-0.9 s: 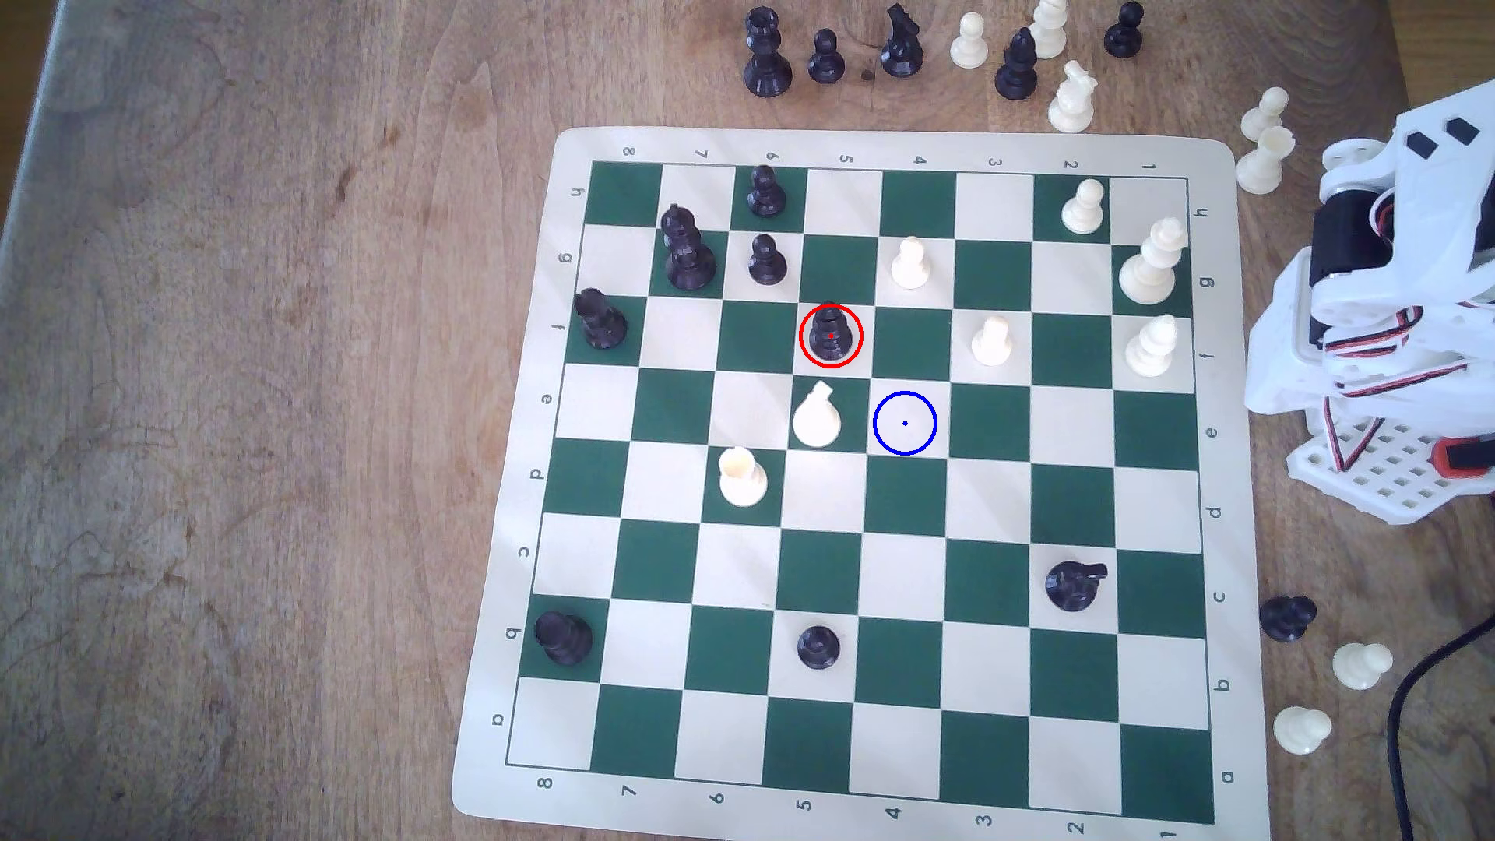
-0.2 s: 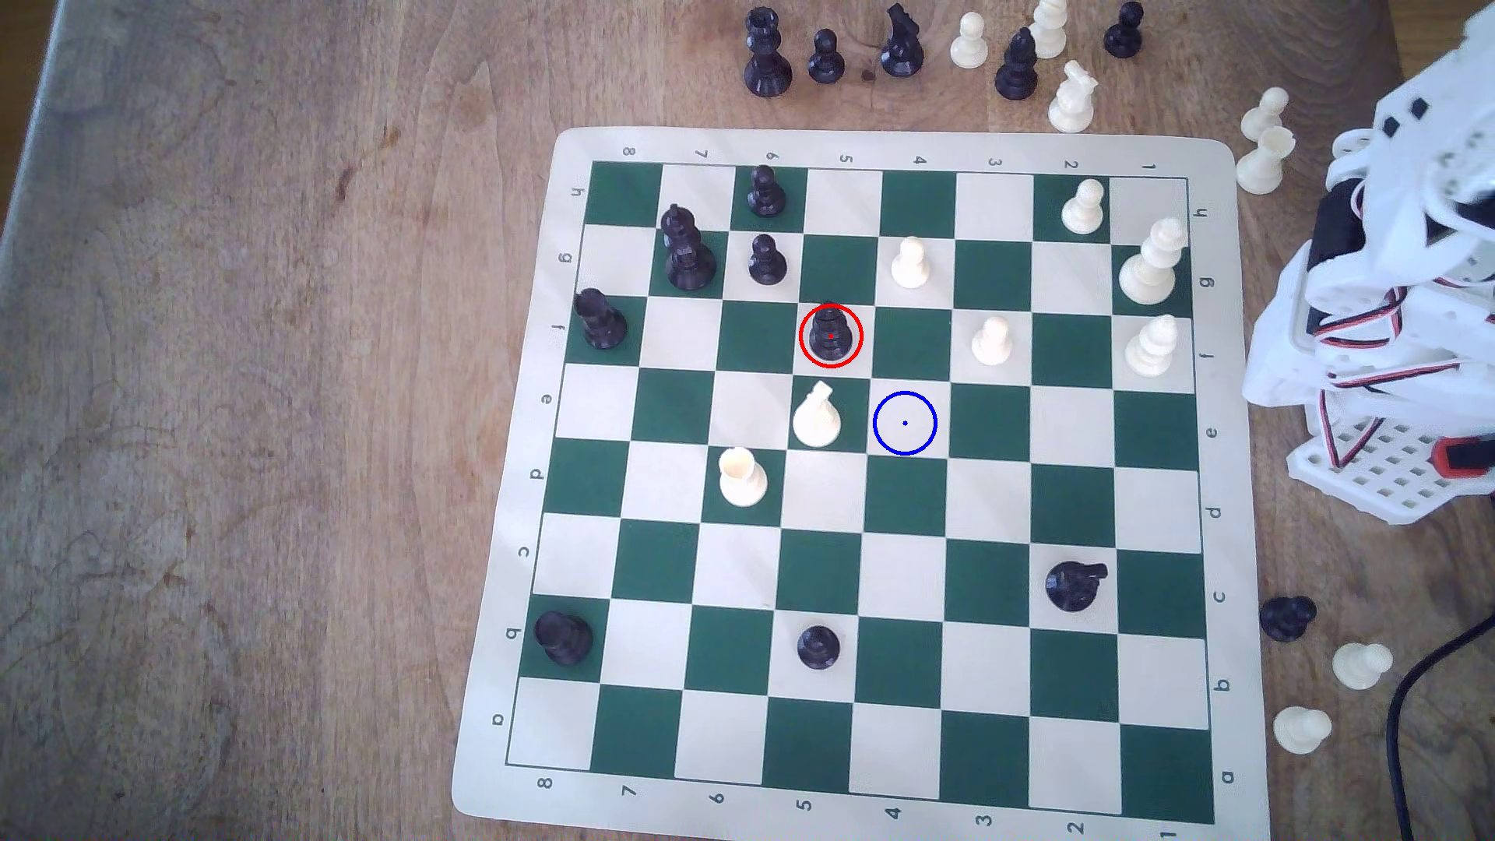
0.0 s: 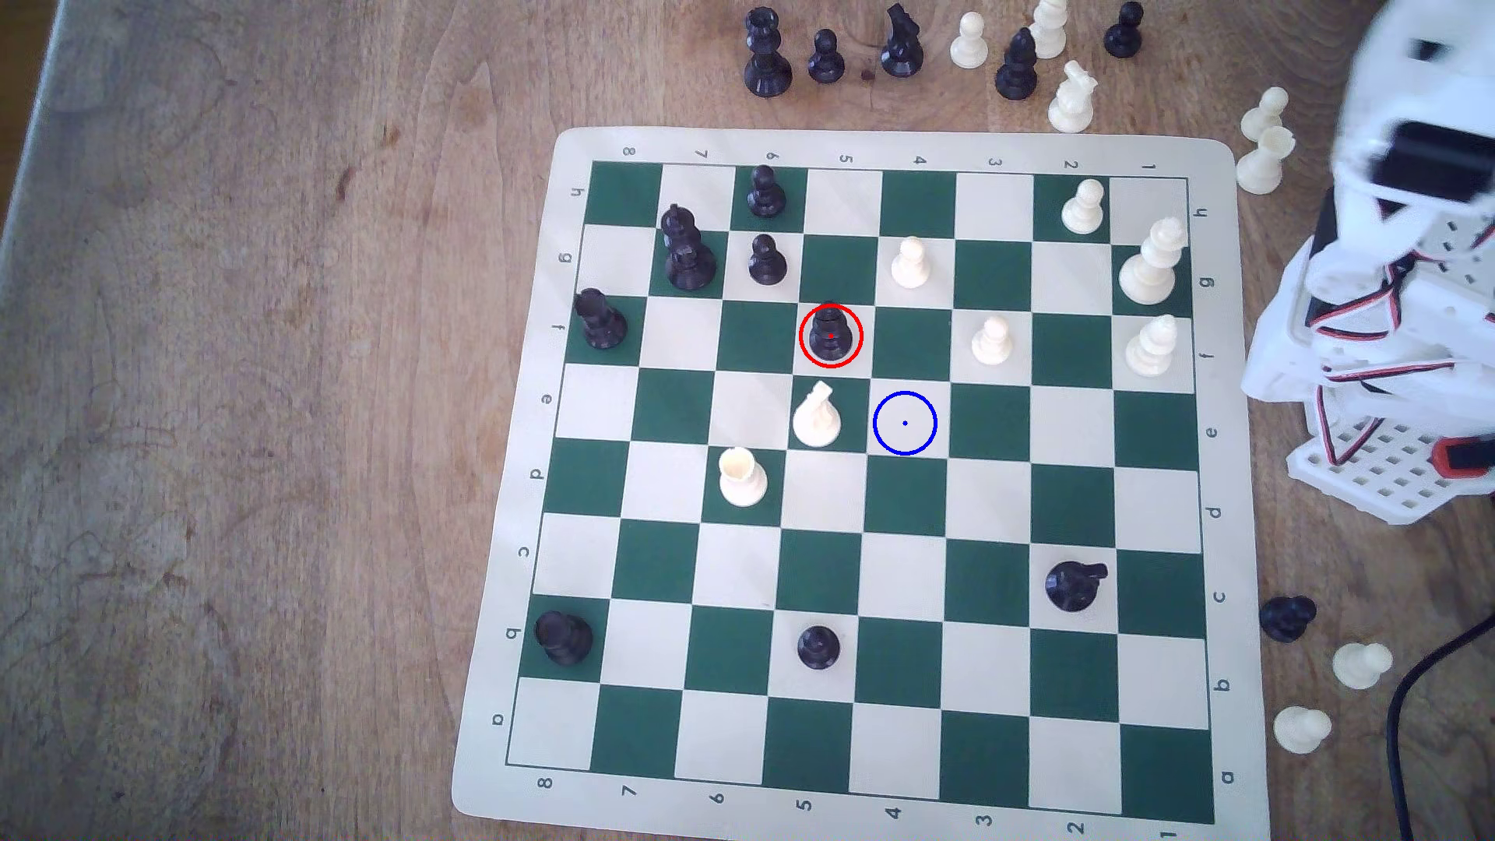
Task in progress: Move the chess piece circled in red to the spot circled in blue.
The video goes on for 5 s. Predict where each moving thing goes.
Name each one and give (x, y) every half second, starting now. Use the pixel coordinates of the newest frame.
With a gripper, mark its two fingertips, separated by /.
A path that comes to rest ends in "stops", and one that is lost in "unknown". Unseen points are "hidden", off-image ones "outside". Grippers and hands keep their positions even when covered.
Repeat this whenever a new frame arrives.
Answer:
black chess pawn: (832, 332) (832, 332) (832, 332) (832, 332) (832, 332) (832, 332) hidden (832, 332) (816, 305) (868, 359) (909, 409)
gripper: outside outside (914, 138)/(923, 98) (885, 199)/(897, 158) (848, 285)/(860, 234) (816, 303)/(828, 253) (807, 326)/(816, 288) (810, 337)/(815, 313) (790, 318)/(793, 303) (879, 376)/(878, 360) (888, 431)/(886, 415)

